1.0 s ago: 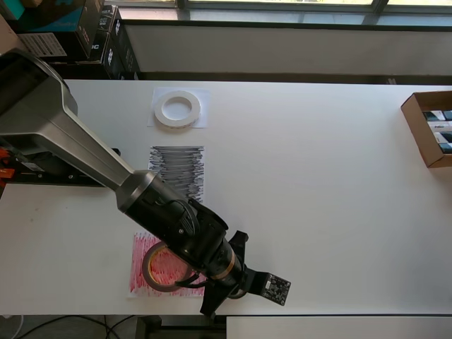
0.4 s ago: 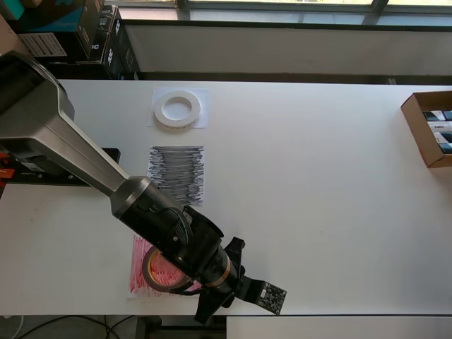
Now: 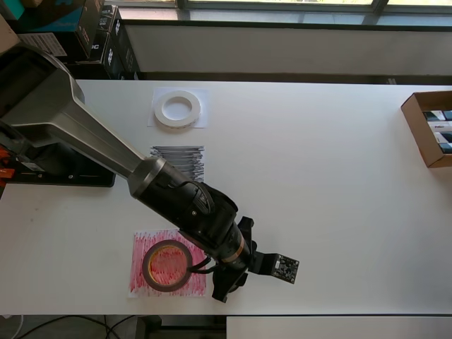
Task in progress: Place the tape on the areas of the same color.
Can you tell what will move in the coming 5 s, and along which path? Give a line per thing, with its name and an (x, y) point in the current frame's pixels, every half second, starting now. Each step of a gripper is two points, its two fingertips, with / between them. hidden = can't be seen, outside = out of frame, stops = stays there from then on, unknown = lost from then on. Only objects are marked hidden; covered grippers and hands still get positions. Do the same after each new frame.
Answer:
small black tape roll: (229, 280) (229, 282) (229, 282) (229, 281) (231, 279) (253, 246) (237, 150) (199, 148) (182, 160) (178, 167) (179, 172)
robot's right gripper: (247, 264)/(244, 274) (242, 266)/(239, 276) (240, 265)/(237, 275) (232, 261)/(230, 271) (235, 261)/(234, 265) (256, 227)/(256, 231) (236, 137)/(237, 140) (197, 138)/(198, 141) (177, 147)/(177, 150) (176, 155)/(177, 158) (178, 160)/(179, 163)

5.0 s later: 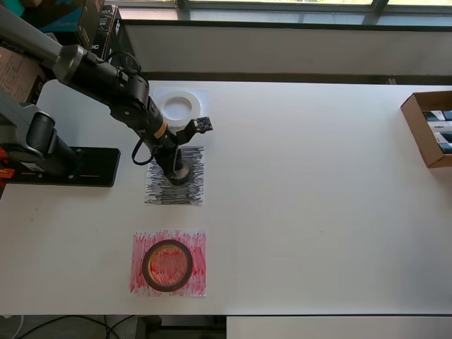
robot's right gripper: (178, 160)/(179, 163) (178, 159)/(179, 162) (177, 157)/(180, 164) (189, 147)/(192, 155) (174, 107)/(177, 114) (126, 94)/(126, 94) (113, 106)/(113, 106) (122, 106)/(122, 106) (124, 115)/(124, 115) stops

